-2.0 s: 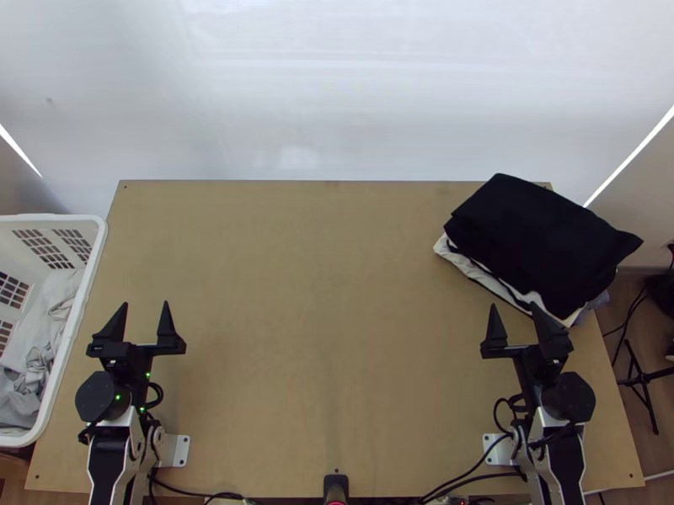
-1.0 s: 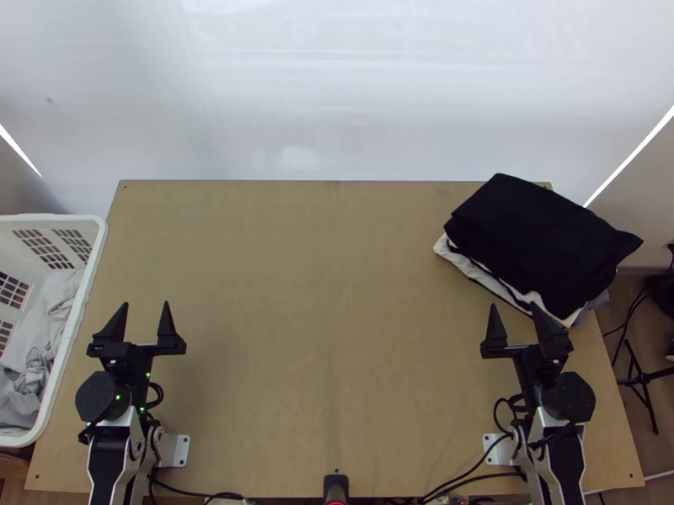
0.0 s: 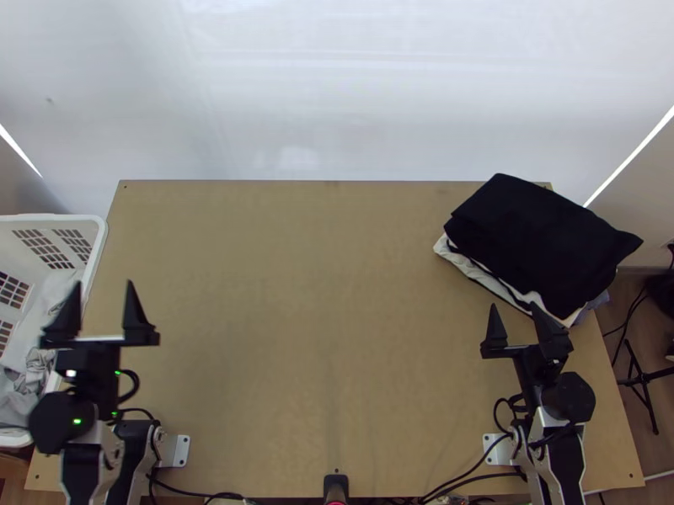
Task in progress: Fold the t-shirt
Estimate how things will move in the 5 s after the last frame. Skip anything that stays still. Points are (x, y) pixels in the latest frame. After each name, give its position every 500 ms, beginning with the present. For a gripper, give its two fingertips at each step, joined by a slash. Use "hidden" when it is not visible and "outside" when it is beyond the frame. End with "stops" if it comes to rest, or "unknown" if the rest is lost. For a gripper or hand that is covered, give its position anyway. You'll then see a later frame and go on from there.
off-white t-shirt: (43, 324) (43, 324) (43, 324) (43, 324) (43, 324) (43, 324) (43, 324) (42, 322) (26, 326) (24, 303) (49, 262)
robot's left gripper: (83, 277)/(136, 277) outside/(46, 193) outside outside/(3, 287) (11, 312)/(34, 290) (37, 306)/(61, 287) (41, 311)/(64, 295) (44, 309)/(44, 309) outside outside (36, 212)/(36, 212)

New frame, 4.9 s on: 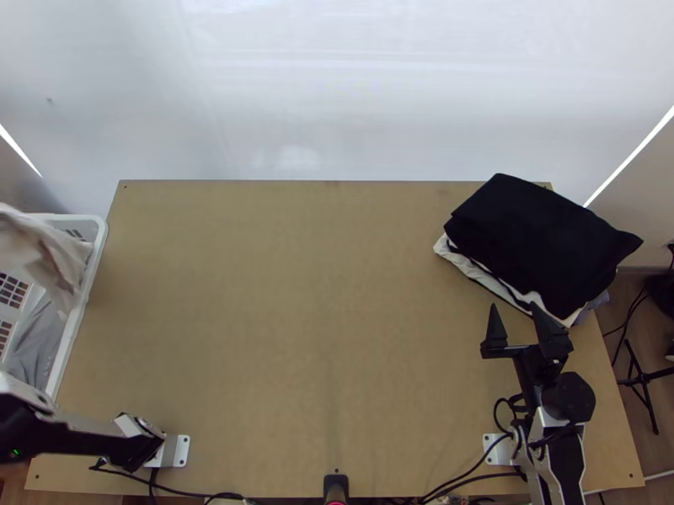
off-white t-shirt: (38, 259) (93, 272) (145, 290) (204, 298) (221, 300) (227, 301) stops
robot's left gripper: outside (161, 235)/(161, 235) (267, 279)/(268, 279) (352, 316)/(353, 316) (356, 275)/(387, 292) (261, 219)/(298, 229) (195, 242)/(235, 246) (173, 265)/(212, 263) (167, 262)/(206, 258) (165, 265)/(203, 262) (161, 268)/(200, 265)
robot's right gripper: (488, 304)/(530, 302) (488, 304)/(530, 302) (488, 304)/(530, 302) (488, 304)/(530, 302) (488, 304)/(530, 302) (488, 304)/(530, 302) (488, 304)/(530, 302) (485, 305)/(527, 301) (473, 309)/(513, 301) (471, 309)/(512, 300) (475, 274)/(519, 263)

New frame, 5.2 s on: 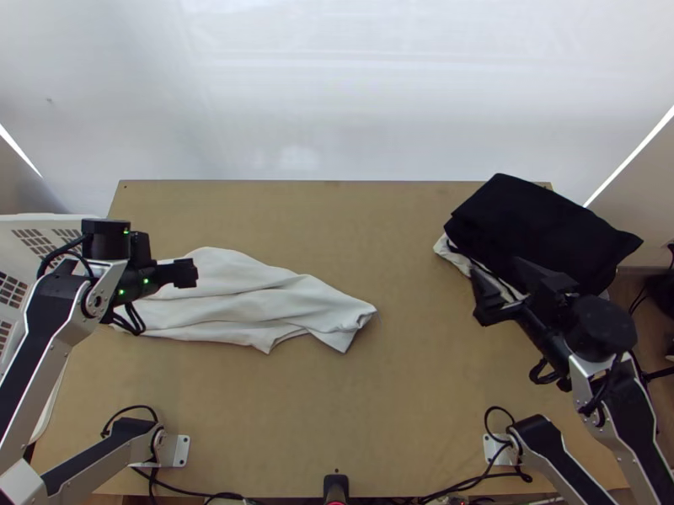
off-white t-shirt: (227, 301) (227, 301) (227, 301) (227, 301) (227, 301) (227, 301) (227, 301) (230, 300) (239, 297) (252, 295) (253, 296)
robot's left gripper: (157, 274)/(196, 270) (153, 277)/(191, 273) (145, 272)/(184, 267) (137, 269)/(177, 264) (136, 268)/(176, 264) (137, 263)/(177, 259) (139, 261)/(178, 257) (138, 260)/(177, 257) (134, 258)/(173, 254) (150, 268)/(188, 270) (183, 300)/(216, 315)
robot's right gripper: (464, 268)/(506, 257) (395, 330)/(424, 306) (352, 356)/(377, 335) (341, 344)/(352, 334) (343, 340)/(357, 326) (344, 333)/(358, 319) (346, 334)/(360, 321) (347, 316)/(349, 314) (379, 263)/(380, 262) (395, 273)/(395, 273) (399, 276)/(399, 276)

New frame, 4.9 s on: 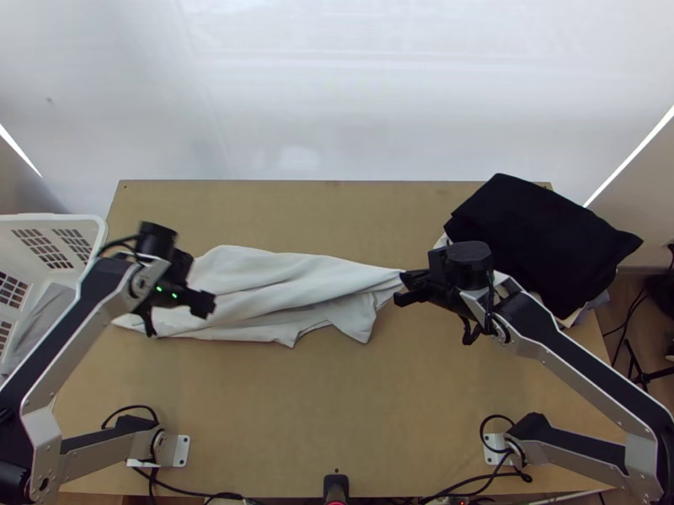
off-white t-shirt: (253, 296) (253, 296) (252, 292) (249, 282) (250, 282) (255, 285) (252, 290) (252, 292) (252, 291) (252, 288) (248, 282)
robot's left gripper: (174, 295)/(209, 308) (207, 307)/(236, 324) (220, 273)/(220, 273) (184, 197)/(184, 197) (195, 198)/(195, 198) (208, 194)/(240, 201) (170, 200)/(207, 210) (197, 243)/(224, 264) (213, 272)/(234, 295) (220, 246)/(220, 247) (192, 204)/(215, 215)
robot's right gripper: (399, 275)/(400, 275) (400, 277)/(400, 277) (404, 276)/(405, 276) (405, 280)/(406, 280) (407, 286)/(407, 286) (409, 295)/(410, 295) stops

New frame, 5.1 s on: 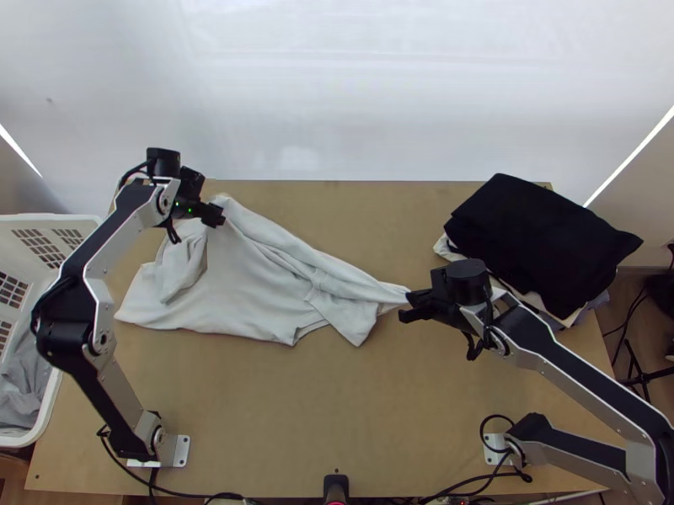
robot's left gripper: (190, 203)/(218, 214) (169, 206)/(201, 212) (191, 215)/(220, 211) (190, 254)/(219, 262) (168, 259)/(196, 270) (178, 215)/(206, 216) (192, 208)/(214, 212) (207, 215)/(216, 218) (216, 224)/(218, 225) (217, 179)/(217, 179) (247, 175)/(247, 175)

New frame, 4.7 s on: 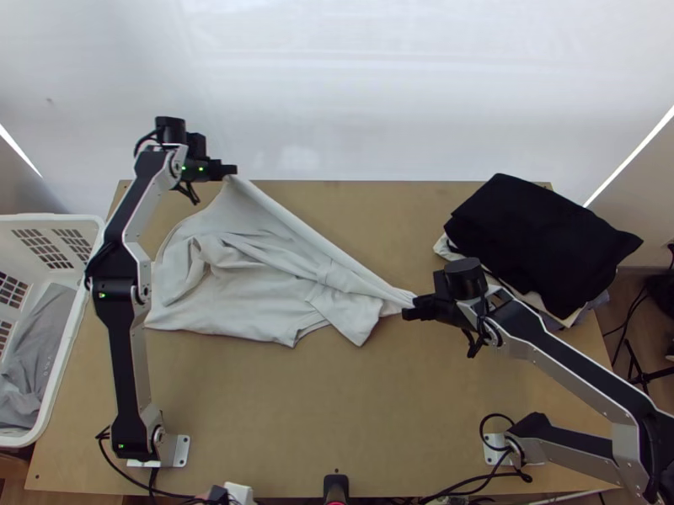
off-white t-shirt: (251, 275) (256, 274) (264, 273) (283, 260) (306, 226) (317, 197) (334, 216) (345, 272) (349, 336) (352, 396) (290, 473)
robot's left gripper: (225, 172)/(225, 172) (257, 176)/(257, 176) (253, 171)/(253, 171) (228, 153)/(228, 153) (172, 115)/(172, 115) (83, 92)/(83, 92) (4, 109)/(4, 109) outside outside outside outside
robot's right gripper: (413, 302)/(413, 302) (414, 304)/(414, 304) (423, 298)/(423, 298) (441, 272)/(441, 272) (480, 198)/(481, 198) (550, 160)/(550, 160) outside outside outside stops

